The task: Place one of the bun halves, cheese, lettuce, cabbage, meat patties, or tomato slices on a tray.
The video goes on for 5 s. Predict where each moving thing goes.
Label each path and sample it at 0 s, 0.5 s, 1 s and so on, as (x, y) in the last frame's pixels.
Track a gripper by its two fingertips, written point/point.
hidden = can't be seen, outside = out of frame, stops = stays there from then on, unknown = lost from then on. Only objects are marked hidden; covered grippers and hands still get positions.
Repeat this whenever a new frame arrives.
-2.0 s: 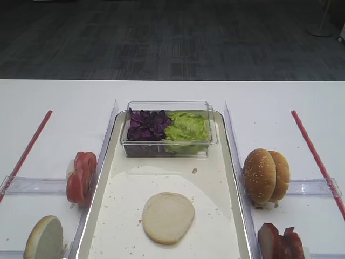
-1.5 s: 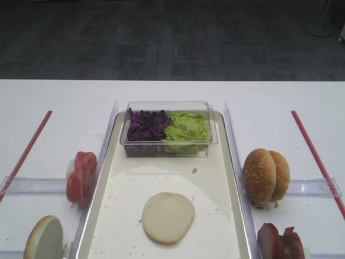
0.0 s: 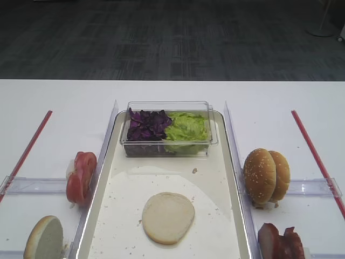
robot's right gripper: outside outside outside outside (322, 82)/outside (305, 86)/(333, 85) (298, 102)/(325, 102) (297, 104)/(324, 104) (275, 106)/(302, 106) (245, 111)/(272, 111) (214, 107)/(241, 108)

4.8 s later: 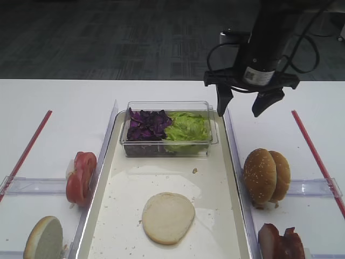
robot's right gripper: (223, 113)/(250, 113) (198, 104)/(225, 105) (170, 110)/(196, 110) (171, 117)/(196, 116) (173, 117)/(197, 115) (174, 129)/(197, 126) (175, 137)/(196, 134) (175, 139)/(196, 136) (178, 139)/(194, 136) (181, 140)/(194, 137) (179, 122)/(188, 121)

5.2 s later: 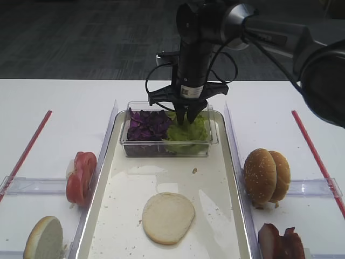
green lettuce leaf: (186, 128) (185, 129) (185, 129) (185, 129) (185, 129) (185, 127) (183, 117) (180, 103) (178, 94) (178, 98) (183, 106)
robot's right gripper: (180, 122)/(190, 121) (176, 131)/(191, 129) (176, 132)/(191, 129) (179, 134)/(189, 132) (184, 133)/(186, 132) (184, 132)/(186, 131) (183, 113)/(185, 113) (182, 94)/(184, 93) (180, 88)/(182, 87) (178, 88)/(181, 87) (186, 97)/(189, 96)

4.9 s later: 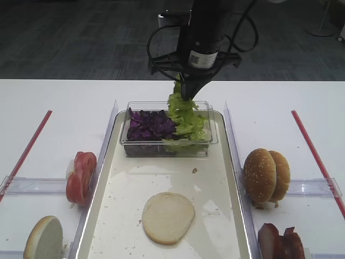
green lettuce leaf: (183, 105) (183, 110) (166, 150) (164, 184) (172, 199) (174, 205) (173, 212) (168, 212) (162, 204) (165, 209) (167, 209)
robot's right gripper: (185, 97)/(188, 97) (183, 100)/(186, 100) (162, 135)/(165, 134) (161, 176)/(164, 174) (170, 186)/(173, 185) (170, 187)/(173, 185) (171, 203)/(173, 202) (168, 204)/(171, 202) (158, 189)/(161, 187) (163, 197)/(166, 195) (165, 196)/(169, 193)

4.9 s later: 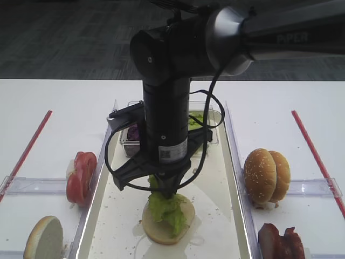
robot's right gripper: (165, 196)/(168, 194) (161, 198)/(174, 190) (154, 203)/(179, 186) (151, 205)/(182, 184) (154, 201)/(184, 179) (138, 156)/(169, 137) (159, 142)/(188, 124) (201, 119)/(230, 107) (253, 102)/(284, 95) (292, 96)/(325, 92) (314, 94)/outside

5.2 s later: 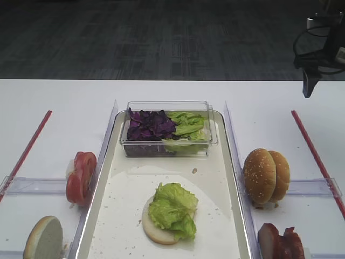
robot's right gripper: (313, 94)/outside (315, 108)/outside (330, 121)/outside outside outside outside outside stops

